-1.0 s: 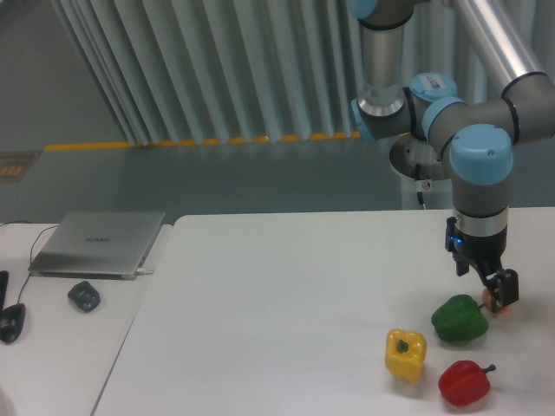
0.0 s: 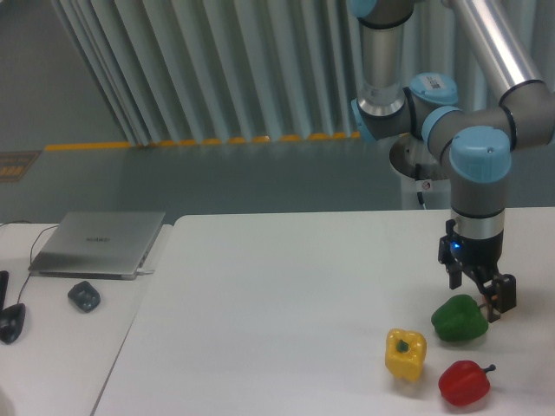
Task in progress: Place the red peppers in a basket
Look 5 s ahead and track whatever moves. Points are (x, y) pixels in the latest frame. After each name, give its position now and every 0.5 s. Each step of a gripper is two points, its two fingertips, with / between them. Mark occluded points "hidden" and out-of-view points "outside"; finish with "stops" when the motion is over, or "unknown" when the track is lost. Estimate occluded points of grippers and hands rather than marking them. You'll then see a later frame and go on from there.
red bell pepper: (464, 383) (464, 383) (464, 383) (464, 383) (464, 383) (464, 383) (464, 383) (464, 383) (462, 378) (469, 361) (504, 330)
gripper: (492, 318)/(456, 288) (504, 326)/(459, 301) (489, 349)/(449, 322) (490, 367)/(452, 338) (488, 377)/(450, 347) (480, 380)/(444, 349) (482, 388)/(445, 357) (483, 391)/(447, 359) (474, 385)/(456, 371) (475, 367)/(455, 354) (516, 334)/(496, 319)

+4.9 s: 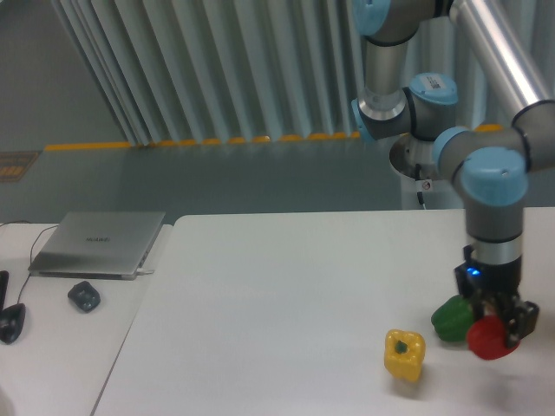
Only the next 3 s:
red bell pepper: (493, 337) (542, 304) hidden hidden hidden hidden hidden
gripper: (503, 341)/(483, 326) outside/(540, 295) outside outside outside outside outside

